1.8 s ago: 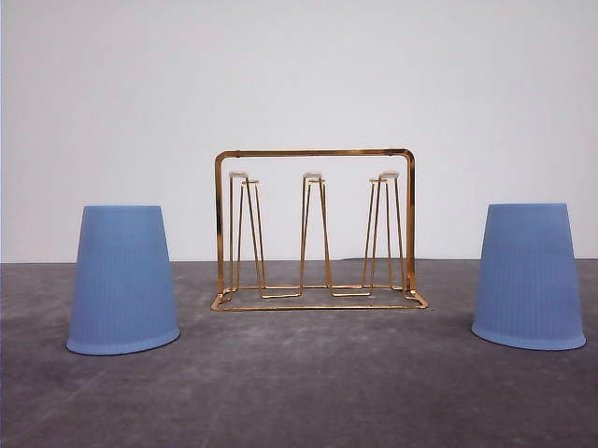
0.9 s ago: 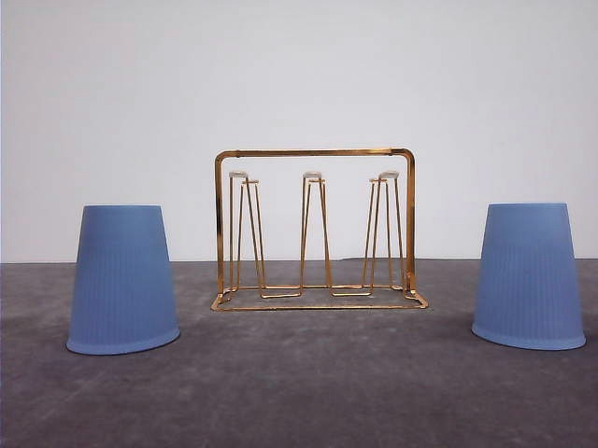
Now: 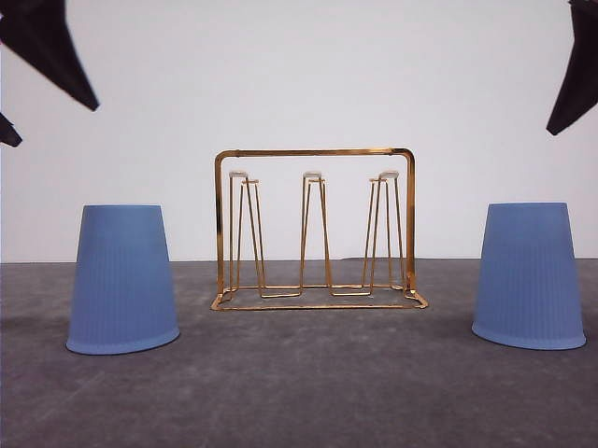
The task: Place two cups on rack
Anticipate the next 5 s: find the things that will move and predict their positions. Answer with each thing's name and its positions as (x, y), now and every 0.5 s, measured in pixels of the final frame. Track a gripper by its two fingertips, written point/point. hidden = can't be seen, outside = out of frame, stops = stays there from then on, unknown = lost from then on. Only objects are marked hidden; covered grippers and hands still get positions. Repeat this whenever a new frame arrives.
blue ribbed cup: (122, 282) (122, 282) (138, 255) (172, 163) (219, 109) (234, 205) (236, 221) stops
blue ribbed cup: (528, 278) (528, 278) (528, 278) (528, 278) (528, 278) (528, 278) (528, 278) (528, 276) (526, 261) (451, 97) (406, 162)
robot's left gripper: (31, 140)/(89, 109) (110, 205)/(167, 180) (133, 264)/(161, 257) (181, 118)/(207, 107) (218, 77)/(242, 66) (227, 217)/(278, 205) (216, 160)/(267, 144) (82, 97)/(135, 82) outside/(36, 131) stops
robot's right gripper: (543, 134)/outside (533, 132)/(591, 158) (533, 133)/(591, 158) (533, 133)/(591, 158) (534, 133)/(592, 159) (536, 135)/(594, 161) (510, 139)/(572, 164) (484, 223)/(545, 238) (483, 260)/(515, 267) (405, 70)/(430, 85) (372, 144)/(397, 152)

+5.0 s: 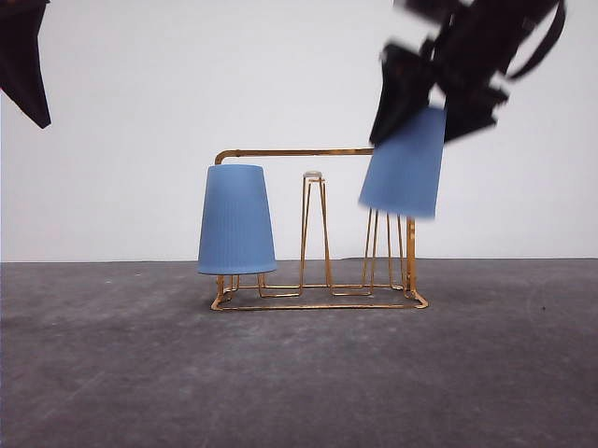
blue ribbed cup: (406, 162) (398, 204) (396, 221) stops
robot's left gripper: outside/(33, 128) outside/(43, 121) outside/(11, 126) outside/(8, 126) outside outside outside outside outside stops
robot's right gripper: (372, 144)/(397, 152) (353, 194)/(400, 207) (435, 90)/(489, 107) (587, 152)/outside outside outside outside outside outside outside outside

